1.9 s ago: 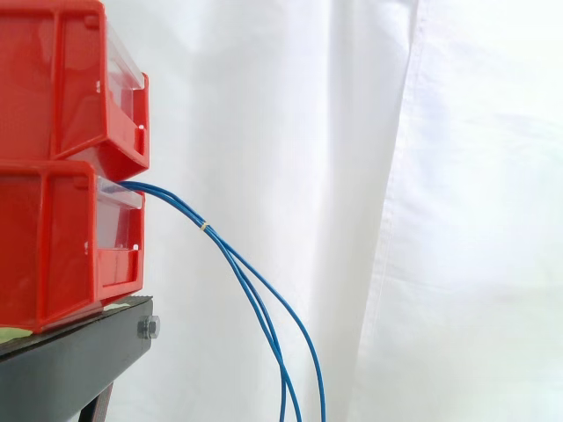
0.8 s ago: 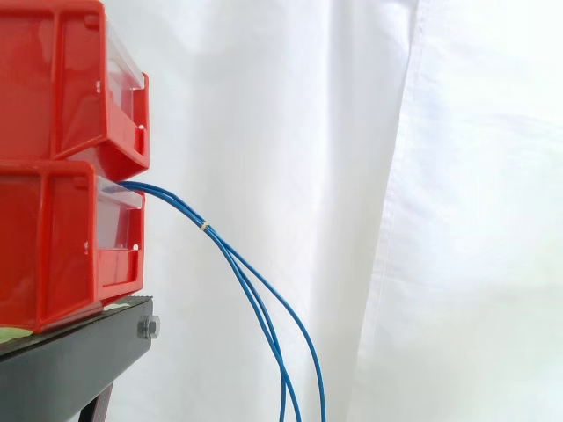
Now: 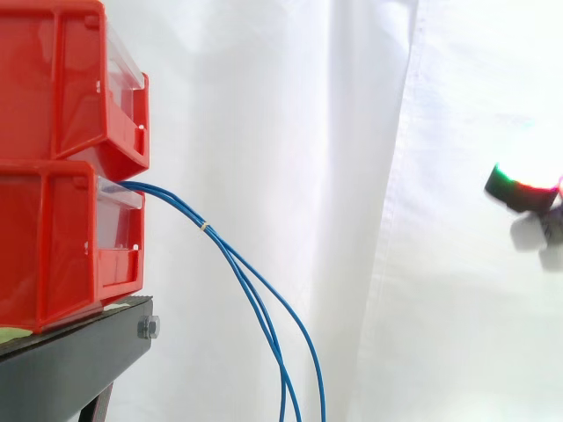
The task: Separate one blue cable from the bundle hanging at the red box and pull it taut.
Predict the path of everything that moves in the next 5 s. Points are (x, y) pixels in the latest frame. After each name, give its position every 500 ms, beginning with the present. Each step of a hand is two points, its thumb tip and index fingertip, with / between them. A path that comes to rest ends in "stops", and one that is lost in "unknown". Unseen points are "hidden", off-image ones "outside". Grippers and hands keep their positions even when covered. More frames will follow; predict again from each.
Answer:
five-fingered robot hand: (561, 35)/(524, 158) (554, 91)/(464, 200) (542, 140)/(411, 235) (516, 170)/(388, 259) (493, 234)/(373, 314) (434, 241)/(318, 308) (374, 252)/(255, 313) (366, 258)/(238, 322) (358, 249)/(231, 313) (322, 252)/(201, 326) (319, 225)/(209, 302)

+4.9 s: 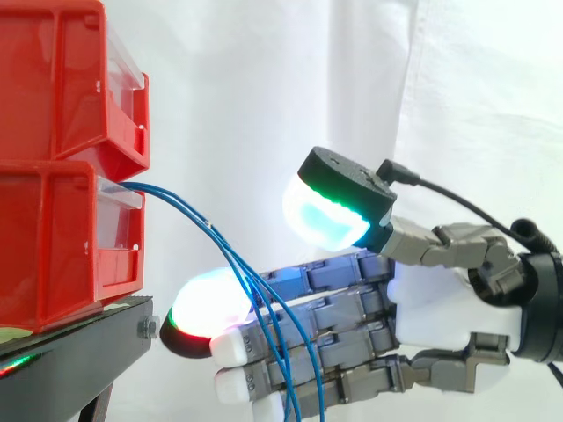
blue cable with yellow marker: (248, 273) (262, 266) (281, 247) (299, 242) (314, 236) (323, 229) (328, 225) (327, 228) (336, 178) (339, 148) (334, 151)
plain blue cable: (258, 277) (259, 277) (284, 266) (303, 254) (316, 246) (326, 238) (340, 240) (329, 251) (270, 270) (234, 281) (234, 281)
plain blue cable: (241, 279) (245, 278) (253, 275) (245, 278) (237, 281) (234, 282) (236, 282) (235, 282) (232, 283) (229, 284) (227, 287)
five-fingered robot hand: (316, 225)/(205, 304) (330, 225)/(226, 291) (312, 201)/(225, 252) (312, 198)/(246, 249) (314, 203)/(264, 242) (312, 195)/(275, 231) (321, 192)/(283, 227) (334, 178)/(286, 231) (334, 144)/(306, 188) (330, 123)/(318, 162) (327, 127)/(317, 167)

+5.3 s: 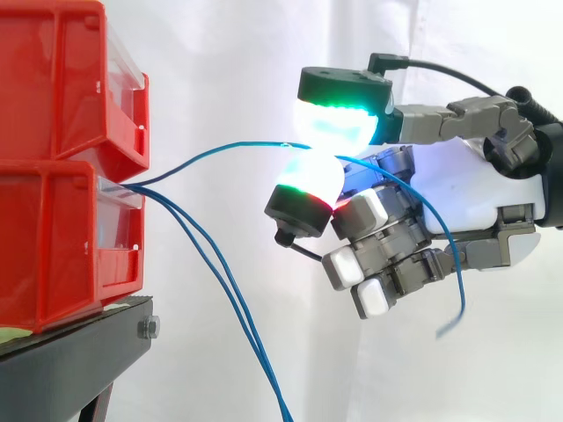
blue cable with yellow marker: (330, 155) (334, 188) (324, 195) (328, 206) (328, 205) (328, 204) (327, 204) (327, 206) (332, 209) (337, 212) (342, 215)
five-fingered robot hand: (332, 136)/(315, 172) (332, 144)/(320, 209) (336, 180)/(319, 218) (333, 178)/(322, 230) (339, 192)/(322, 229) (340, 193)/(324, 229) (338, 191)/(325, 229) (338, 191)/(328, 229) (343, 194)/(334, 232) (348, 197)/(340, 235) (353, 200)/(344, 238)

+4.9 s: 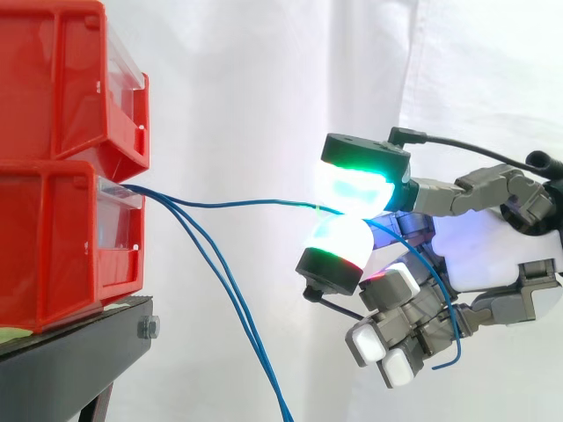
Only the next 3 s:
blue cable with yellow marker: (341, 214) (344, 220) (346, 225) (348, 231) stops
five-fingered robot hand: (353, 199)/(343, 236) (355, 206)/(348, 243) (358, 210)/(347, 248) (363, 216)/(351, 254) stops

